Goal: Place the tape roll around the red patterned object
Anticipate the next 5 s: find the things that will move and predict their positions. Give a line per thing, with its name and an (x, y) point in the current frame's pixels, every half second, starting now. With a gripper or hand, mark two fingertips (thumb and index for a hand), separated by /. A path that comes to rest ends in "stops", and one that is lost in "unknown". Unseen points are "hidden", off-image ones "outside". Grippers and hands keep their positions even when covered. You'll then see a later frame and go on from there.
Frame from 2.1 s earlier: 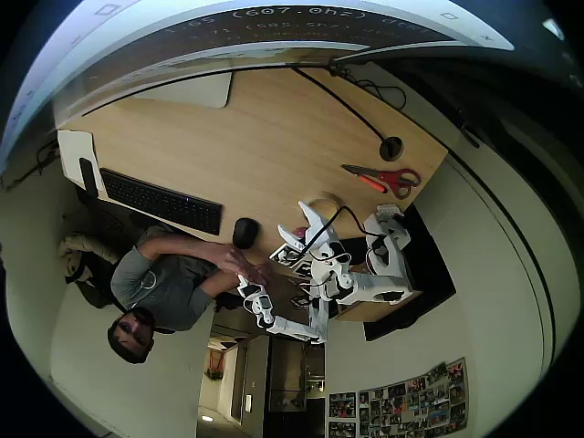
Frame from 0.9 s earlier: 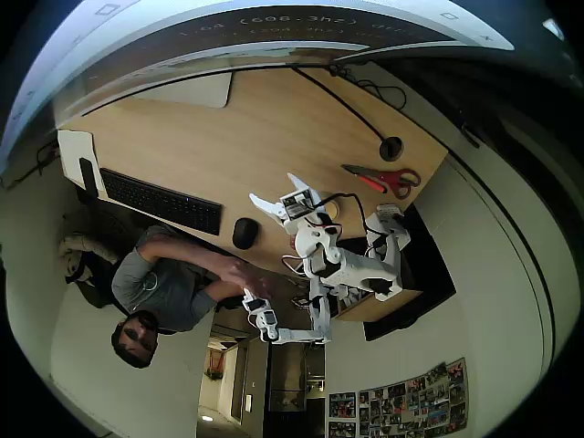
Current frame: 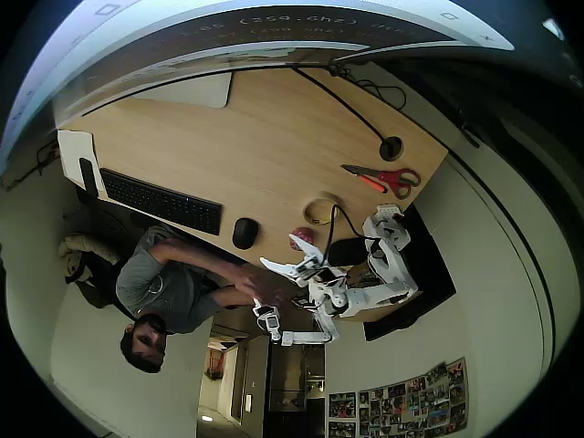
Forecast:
white robot gripper: (289, 235)/(260, 258) (288, 230)/(262, 254) (302, 238)/(280, 266) (310, 236)/(289, 261) (318, 230)/(296, 253) (318, 221)/(300, 241) (317, 213)/(303, 229) (313, 210)/(304, 221) (306, 211)/(301, 217) (306, 218)/(301, 221) (309, 229)/(303, 231)
human hand on the left: (253, 293)/(266, 302) (255, 295)/(271, 305) (264, 297)/(277, 306) (264, 295)/(277, 303) (262, 291)/(276, 297) (260, 287)/(274, 292) (257, 285)/(272, 290) (253, 283)/(268, 289) (249, 282)/(264, 287) (245, 279)/(260, 284) (241, 276)/(256, 279)
human hand on the right: (272, 301)/(285, 299) (276, 305)/(288, 302) (286, 308)/(298, 305) (289, 306)/(301, 303) (289, 302)/(301, 300) (289, 298)/(302, 297) (288, 296)/(300, 294) (286, 294)/(299, 292) (284, 293)/(298, 291) (284, 298)/(298, 297) (286, 308)/(298, 306)

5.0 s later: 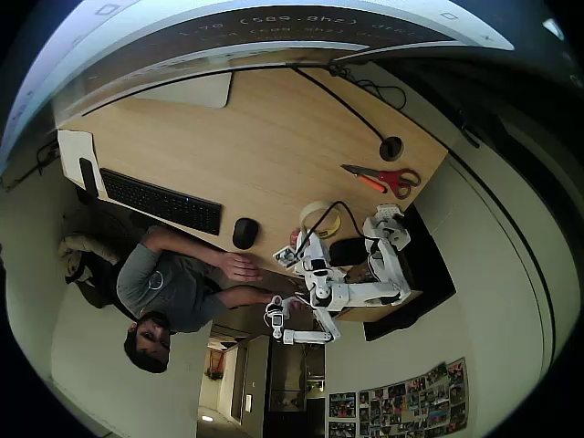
beige tape roll: (320, 219) (311, 235) (302, 249) (302, 253) (315, 260) (311, 258) (308, 256) (305, 252) (302, 246) (301, 241) (302, 237)
white robot gripper: (309, 229)/(303, 231) (305, 246)/(300, 248) (301, 259)/(297, 262) (302, 261)/(299, 263) (314, 266)/(310, 269) (311, 264)/(307, 267) (307, 262)/(303, 265) (304, 259)/(301, 262) (302, 255)/(299, 257) stops
human hand on the right: (286, 308)/(298, 306) (289, 310)/(301, 307) (292, 313)/(304, 309) (294, 317)/(306, 313) (296, 321)/(308, 317) (295, 318)/(307, 314) (294, 315)/(306, 310) (293, 312)/(305, 307) (292, 308)/(305, 303) stops

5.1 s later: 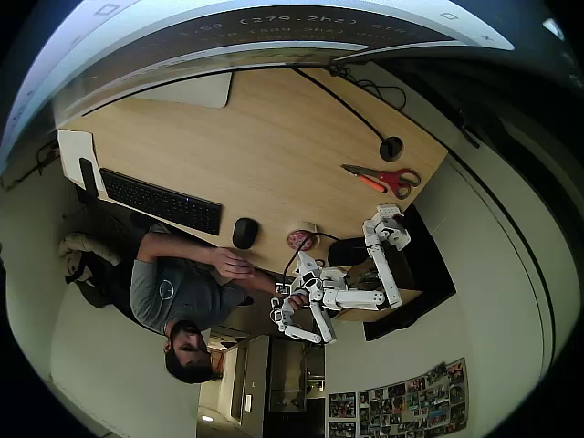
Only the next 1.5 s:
white robot gripper: (301, 251)/(298, 257) (302, 250)/(298, 261) (308, 247)/(300, 263) (303, 234)/(294, 255)
human hand on the left: (235, 274)/(250, 277) (235, 274)/(250, 277) (222, 272)/(238, 275) (192, 252)/(209, 250)

